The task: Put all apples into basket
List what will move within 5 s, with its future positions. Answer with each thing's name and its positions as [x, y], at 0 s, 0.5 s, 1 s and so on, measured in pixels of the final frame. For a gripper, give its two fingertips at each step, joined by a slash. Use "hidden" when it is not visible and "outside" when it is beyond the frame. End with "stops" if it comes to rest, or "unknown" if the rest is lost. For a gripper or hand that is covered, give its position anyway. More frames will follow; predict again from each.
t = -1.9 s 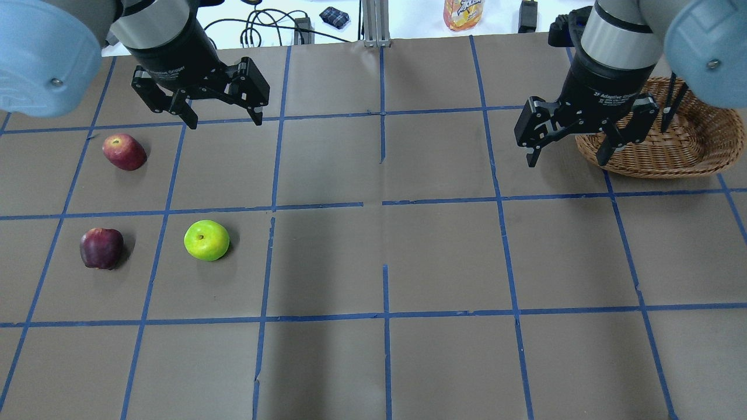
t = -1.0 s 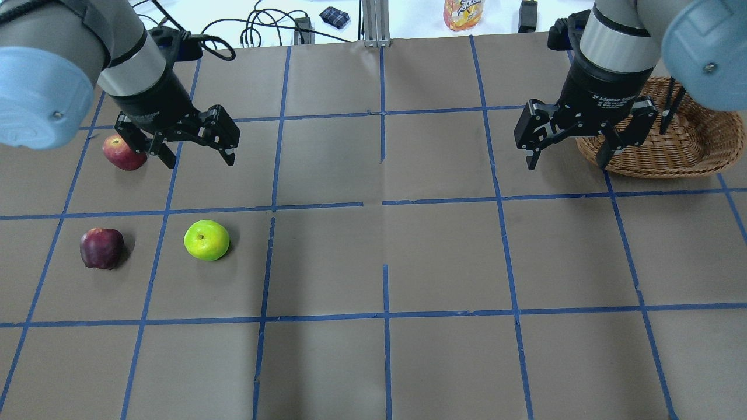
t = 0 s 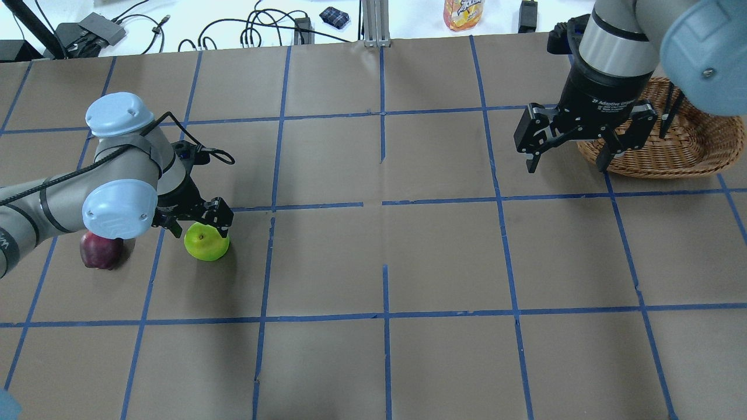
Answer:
green apple: [207, 240] [203, 241] [233, 219] [302, 196] [364, 186] [376, 192] [383, 189] stops
robot's left gripper: [183, 233]/[225, 233] [186, 241]/[225, 242] [195, 228]/[233, 224] [286, 197]/[322, 186] [361, 196]/[395, 181] [361, 192]/[399, 176] [323, 160]/[366, 147] [231, 146]/[277, 146] [142, 171]/[187, 178] [86, 202]/[126, 213] [75, 232]/[112, 244]
robot's right gripper: [532, 168]/[596, 167] [532, 169]/[596, 167] [532, 173]/[595, 172] [532, 175]/[595, 174] [531, 176]/[594, 175] [531, 176]/[593, 175] [523, 173]/[584, 173] [488, 155]/[543, 159] [435, 154]/[484, 159] [393, 167]/[438, 171] [375, 175]/[418, 180]

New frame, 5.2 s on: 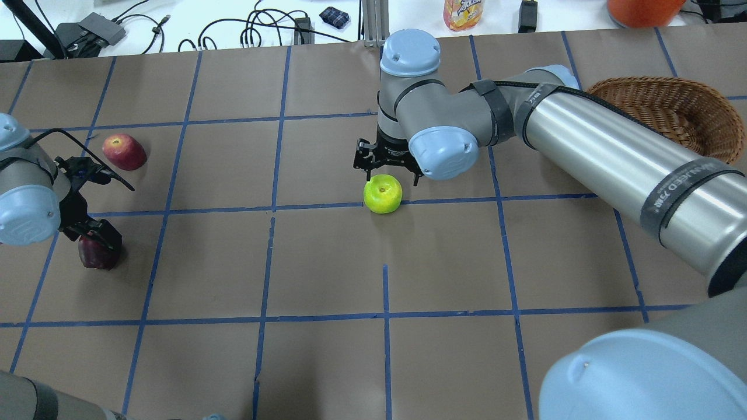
green apple: [382, 195] [382, 195] [382, 195] [382, 194] [410, 170] [499, 128] [636, 99] [688, 110] [691, 122] [690, 132] [690, 132]
dark purple apple: [102, 249] [102, 247] [106, 236] [172, 210] [259, 192] [334, 191] [392, 202] [400, 196] stops
robot's left gripper: [79, 237]/[115, 249] [85, 241]/[120, 252] [91, 231]/[125, 239] [153, 205]/[190, 209] [243, 193]/[280, 185] [325, 193]/[361, 181] [368, 209]/[407, 194] [342, 181]/[384, 167] [235, 136]/[280, 131] [149, 120]/[192, 124] [99, 128]/[139, 135]
robot's right gripper: [372, 178]/[414, 183] [369, 183]/[410, 187] [365, 187]/[406, 190] [363, 193]/[403, 197] [375, 176]/[412, 181] [477, 115]/[518, 122] [608, 99]/[652, 98] [670, 114]/[710, 107] [673, 129]/[712, 122] [678, 132]/[722, 124] [664, 115]/[713, 113]

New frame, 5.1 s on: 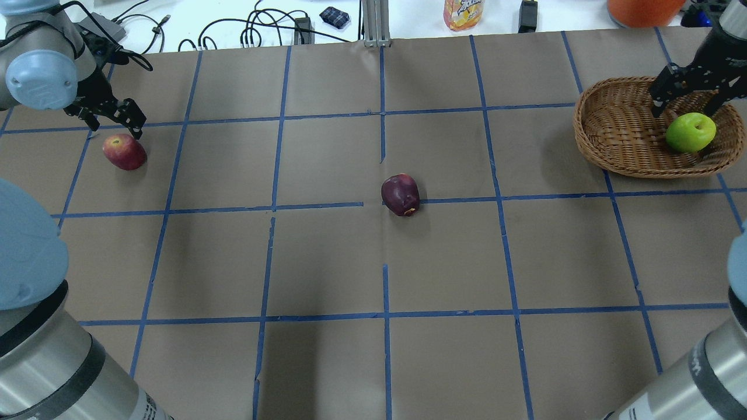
dark purple apple: [400, 195] [400, 195] [400, 195] [400, 195] [400, 195] [400, 195] [421, 181] [459, 155] [498, 129] [610, 105] [661, 117]
red apple: [124, 152] [124, 152] [124, 152] [124, 152] [132, 151] [140, 151] [181, 160] [251, 178] [320, 196] [379, 208] [387, 197]
robot's left gripper: [98, 128]/[138, 135] [91, 139]/[129, 147] [97, 144]/[133, 151] [102, 150]/[136, 156] [105, 151]/[135, 157] [112, 146]/[141, 151] [153, 168]/[186, 168] [210, 187]/[246, 183] [299, 202]/[334, 193] [362, 216]/[393, 203] [370, 206]/[402, 192]
robot's right gripper: [655, 114]/[704, 113] [515, 114]/[565, 118] [421, 141]/[469, 144] [381, 169]/[426, 170] [371, 185]/[414, 185] [378, 188]/[419, 187] [383, 200]/[421, 199] [389, 196]/[423, 196] [461, 138]/[498, 141] [582, 110]/[621, 109] [637, 122]/[675, 119]

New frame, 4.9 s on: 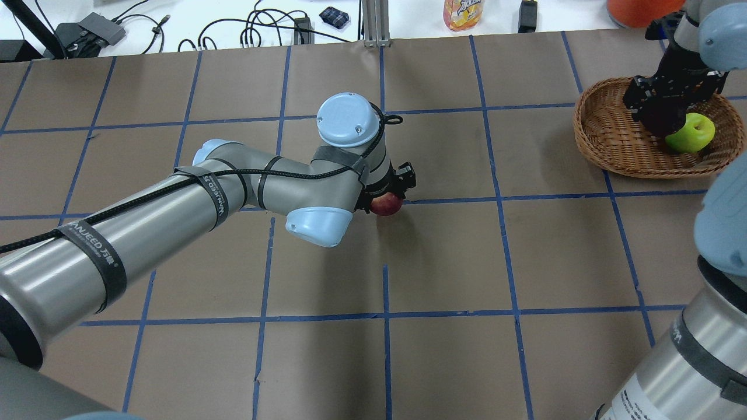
dark purple apple: [662, 114] [657, 131] [655, 136] [655, 136] [655, 136] [655, 136] [655, 136] hidden [655, 136] stops
robot's left gripper: [369, 208]/[401, 195] [359, 195]/[400, 178] [295, 173]/[345, 169] [203, 154]/[260, 158] [181, 136]/[240, 140] [178, 136]/[239, 135] [172, 142]/[234, 140] stops
robot's right gripper: [636, 120]/[675, 116] [634, 132]/[670, 130] [640, 139]/[684, 136] [653, 119]/[702, 116] [564, 106]/[615, 103] [449, 133]/[497, 136] [400, 151]/[444, 159] [370, 170]/[411, 179] [366, 180]/[406, 189] [368, 188]/[408, 197] [369, 185]/[406, 194]

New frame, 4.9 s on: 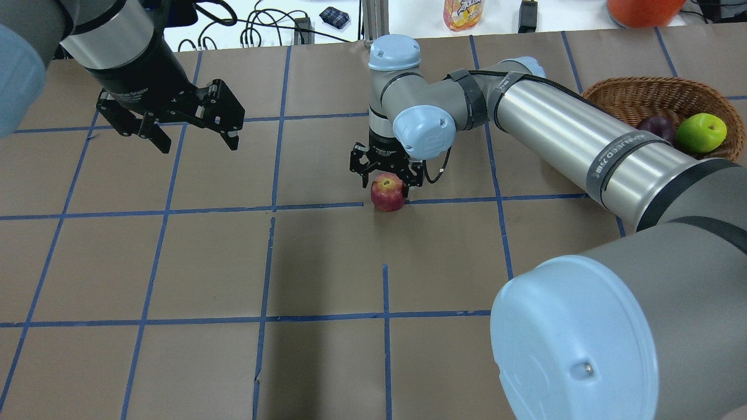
red apple: [389, 192] [405, 173] [470, 139] [563, 115] [607, 114] [623, 117] [616, 118] stops
robot's right gripper: [368, 186]/[406, 195] [380, 177]/[411, 184] [448, 127]/[483, 135] [560, 110]/[598, 115] [608, 111]/[645, 110] [608, 115]/[645, 113] [609, 110]/[657, 107] [606, 89]/[662, 86] [524, 107]/[588, 104] [521, 156]/[587, 150] [532, 161]/[597, 157]

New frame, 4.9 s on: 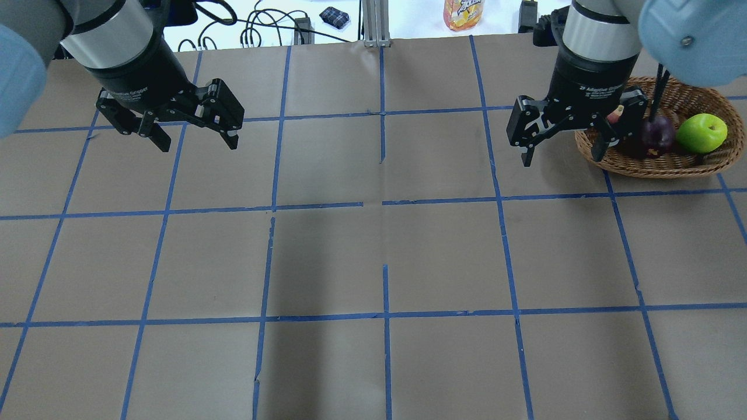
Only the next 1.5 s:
robot's right gripper: [528, 162]/[593, 158] [542, 155]/[608, 153] [541, 153]/[607, 151] [532, 151]/[598, 152]

